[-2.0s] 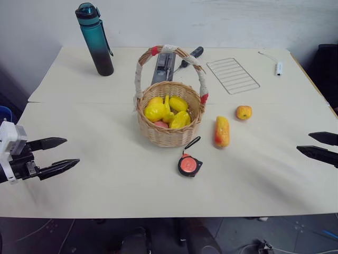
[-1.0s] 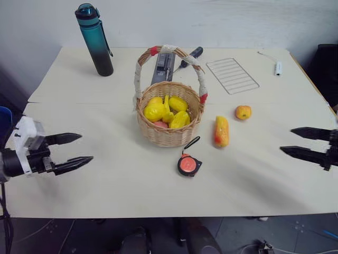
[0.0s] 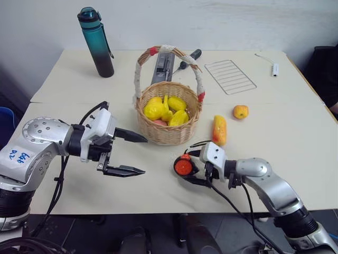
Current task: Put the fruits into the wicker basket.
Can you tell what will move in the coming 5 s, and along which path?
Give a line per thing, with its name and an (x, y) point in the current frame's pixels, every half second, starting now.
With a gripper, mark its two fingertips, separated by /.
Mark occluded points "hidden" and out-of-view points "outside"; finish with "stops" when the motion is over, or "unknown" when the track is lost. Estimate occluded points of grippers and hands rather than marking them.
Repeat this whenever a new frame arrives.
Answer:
orange and black tape measure: (185, 167) (176, 169) (178, 166) (178, 166) (178, 166) (220, 144) (308, 149) (313, 151) (314, 152) (316, 153) hidden
red and yellow mango: (221, 131) (221, 131) (221, 131) (221, 131) (221, 131) (221, 131) (221, 131) (222, 131) (224, 132) (226, 133) (203, 118)
left gripper: (148, 141)/(145, 172) (146, 139)/(145, 168) (146, 139)/(145, 168) (146, 138)/(146, 167) (147, 137)/(148, 167) (161, 131)/(161, 163) (173, 129)/(172, 162) (171, 126)/(169, 159) (163, 121)/(164, 153) (155, 117)/(159, 148) (146, 112)/(152, 142)
right gripper: (186, 153)/(178, 175) (187, 153)/(180, 174) (194, 146)/(193, 170) (177, 154)/(192, 179) (171, 165)/(178, 174) (210, 141)/(210, 150) (310, 138)/(301, 144) (303, 134)/(293, 135) (273, 131)/(261, 135) (242, 129)/(230, 135) (205, 111)/(191, 123)

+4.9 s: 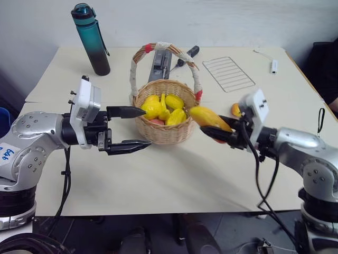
red and yellow mango: (211, 123) (168, 95) (189, 98) (177, 97) (177, 97) (177, 97) (177, 97) (183, 97) (180, 97) (191, 95) (246, 95)
small yellow-red apple: (243, 112) (243, 112) (243, 112) (241, 111) (229, 106) (198, 102) (169, 100) (172, 103) (168, 103) (175, 100) (229, 99)
wicker basket: (169, 106) (169, 106) (169, 106) (169, 106) (169, 106) (169, 106) (169, 106) (169, 106) (169, 106) (179, 99) (232, 95)
left gripper: (146, 112)/(152, 142) (147, 111)/(153, 141) (145, 108)/(151, 137) (157, 105)/(162, 137) (158, 103)/(164, 136) (146, 102)/(155, 132) (136, 99)/(147, 127) (138, 98)/(148, 126) (142, 94)/(152, 123) (145, 93)/(155, 122) (148, 94)/(157, 122)
right gripper: (213, 115)/(200, 128) (170, 95)/(158, 103) (236, 111)/(220, 122) (259, 104)/(239, 108) (232, 100)/(216, 103) (201, 97)/(187, 105) (172, 95)/(160, 106) (215, 101)/(198, 113) (207, 95)/(192, 102) (212, 87)/(203, 91) (268, 90)/(262, 93)

